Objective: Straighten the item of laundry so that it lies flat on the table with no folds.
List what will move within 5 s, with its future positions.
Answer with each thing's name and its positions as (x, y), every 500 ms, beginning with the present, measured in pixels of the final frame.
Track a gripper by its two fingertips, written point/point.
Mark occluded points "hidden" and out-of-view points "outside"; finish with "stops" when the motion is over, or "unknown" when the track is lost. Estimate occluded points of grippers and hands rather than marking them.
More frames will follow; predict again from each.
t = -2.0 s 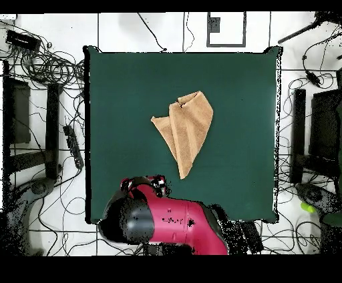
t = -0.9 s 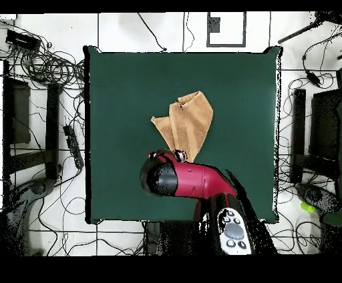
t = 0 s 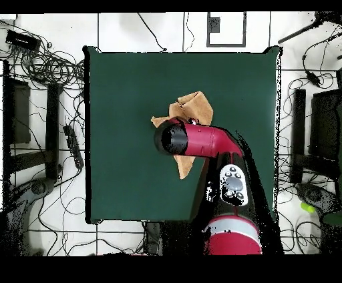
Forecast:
gripper: (180, 120)/(191, 119) (190, 104)/(201, 103) (194, 98)/(205, 98) (192, 103)/(203, 104) (180, 106)/(190, 109) (179, 111)/(188, 115) (183, 108)/(192, 111) (187, 103)/(196, 106) (188, 99)/(198, 104) (188, 96)/(199, 101) (187, 97)/(197, 101)

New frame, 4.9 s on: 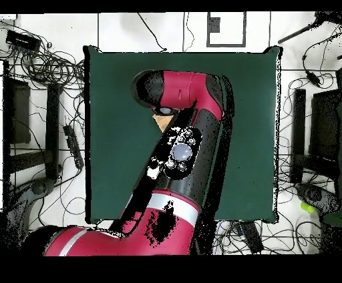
gripper: (188, 97)/(198, 101) (187, 94)/(197, 98) (187, 88)/(197, 91) (187, 83)/(197, 87) (189, 84)/(199, 88) (189, 94)/(198, 97) (189, 100)/(198, 103) (189, 108)/(198, 111) (192, 114)/(196, 115) (195, 114)/(195, 114) (200, 119)/(200, 119)

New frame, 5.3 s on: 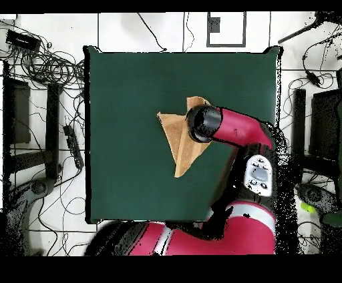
tan towel: (189, 131) (193, 138) (194, 140) (195, 140) (192, 140) (175, 144) (160, 150) (159, 153) (160, 154) (161, 155) (162, 158)
gripper: (213, 128)/(213, 128) (232, 144)/(232, 144) (233, 144)/(233, 144) (232, 143)/(232, 143) (228, 143)/(228, 143) (191, 159)/(191, 159) (177, 179)/(177, 179) (179, 180)/(179, 180) (180, 179)/(180, 179) (188, 178)/(189, 177) (191, 181)/(195, 174)

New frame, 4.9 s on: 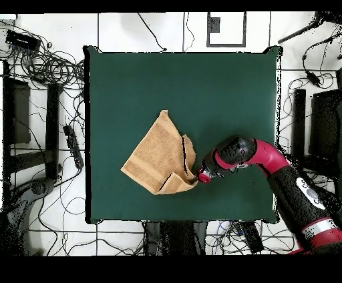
tan towel: (162, 158) (163, 158) (164, 158) (167, 159) (169, 160) (169, 160) (169, 160) (169, 160) (167, 160) (164, 161) (164, 161)
gripper: (191, 181)/(194, 174) (194, 180)/(197, 173) (197, 180)/(200, 172) (209, 177)/(212, 169) (234, 170)/(238, 162) (259, 163)/(263, 154) (246, 160)/(252, 153) (222, 158)/(229, 151) (190, 156)/(199, 150) (171, 160)/(180, 155) (176, 163)/(185, 159)

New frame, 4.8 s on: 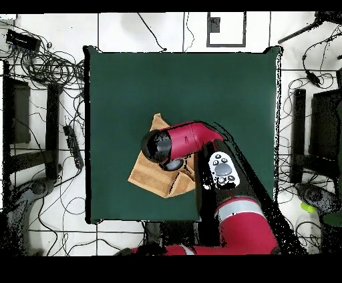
tan towel: (164, 161) (164, 161) (164, 161) (164, 161) (164, 161) (166, 160) (173, 158) (175, 157) (177, 156) (183, 153) (187, 149)
gripper: (171, 161)/(180, 156) (178, 164)/(187, 160) (182, 162)/(191, 157) (180, 158)/(189, 154) (184, 153)/(184, 153) (191, 152)/(191, 152) (210, 152)/(210, 152) (215, 151)/(215, 151) (214, 148)/(214, 148) (219, 142)/(219, 142) (222, 131)/(222, 131)

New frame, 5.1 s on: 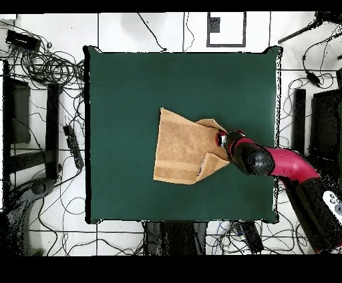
tan towel: (188, 148) (186, 148) (182, 148) (181, 149) (180, 149) (181, 149) (187, 146) (198, 139) (200, 137) (203, 131) (206, 125)
gripper: (222, 129)/(222, 129) (216, 125)/(216, 125) (208, 121)/(208, 121) (204, 121)/(204, 121) (201, 122)/(201, 122) (201, 125)/(201, 125) (212, 125)/(212, 125) (225, 119)/(225, 119) (226, 115)/(226, 115) (231, 110)/(231, 110) (231, 110)/(231, 110)

